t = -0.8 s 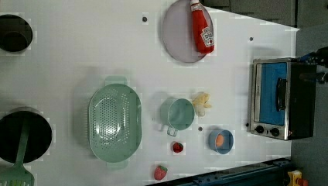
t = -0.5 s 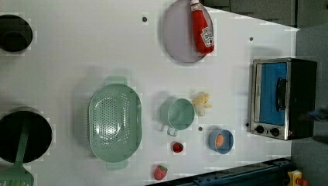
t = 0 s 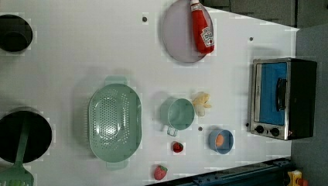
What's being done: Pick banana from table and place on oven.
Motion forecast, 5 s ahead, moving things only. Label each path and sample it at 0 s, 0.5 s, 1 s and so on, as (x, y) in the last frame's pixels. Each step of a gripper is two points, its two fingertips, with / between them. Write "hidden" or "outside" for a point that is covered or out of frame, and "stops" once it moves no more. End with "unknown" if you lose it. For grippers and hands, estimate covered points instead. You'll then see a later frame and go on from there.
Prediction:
peeled toy banana: (201, 103) (201, 103) (201, 103) (201, 103) (201, 103) (202, 101) (209, 97) (272, 94) (319, 95) (320, 98) (315, 102)
black robot gripper: outside outside (232, 99)/(246, 117) (205, 99)/(219, 115) (192, 102)/(206, 114) (195, 100)/(205, 109) (204, 96)/(211, 102) (267, 90)/(274, 98) outside outside outside

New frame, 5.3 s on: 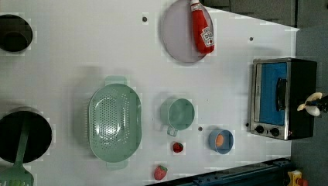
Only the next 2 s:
peeled toy banana: (312, 104) (308, 102) (305, 101) stops
black robot gripper: (306, 103)/(314, 109) (312, 97)/(322, 114) (322, 95)/(326, 118) outside outside

